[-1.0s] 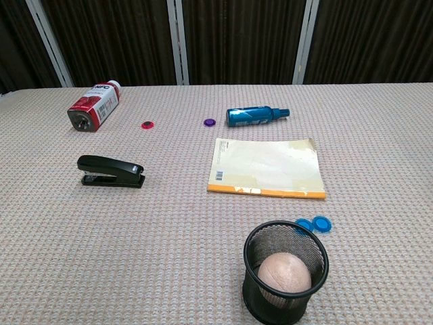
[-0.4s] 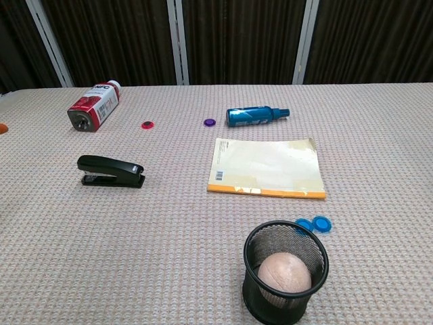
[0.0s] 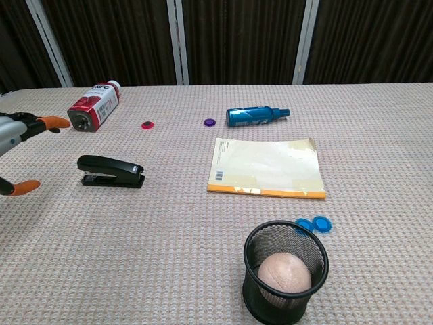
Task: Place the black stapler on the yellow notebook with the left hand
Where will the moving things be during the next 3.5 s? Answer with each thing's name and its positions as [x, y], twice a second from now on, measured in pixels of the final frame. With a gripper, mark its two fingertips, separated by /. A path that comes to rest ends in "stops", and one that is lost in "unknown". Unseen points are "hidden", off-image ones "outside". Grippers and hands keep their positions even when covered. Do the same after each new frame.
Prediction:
black stapler: [112, 172] [112, 172] [112, 172] [120, 167] [180, 133] [243, 146] [262, 159] [262, 160]
left gripper: [70, 124]/[40, 183] [116, 129]/[91, 175] [117, 162]/[108, 183] [124, 153]/[124, 173] [182, 120]/[184, 141] [247, 132]/[247, 152] [272, 132]/[263, 158] [276, 87]/[252, 149]

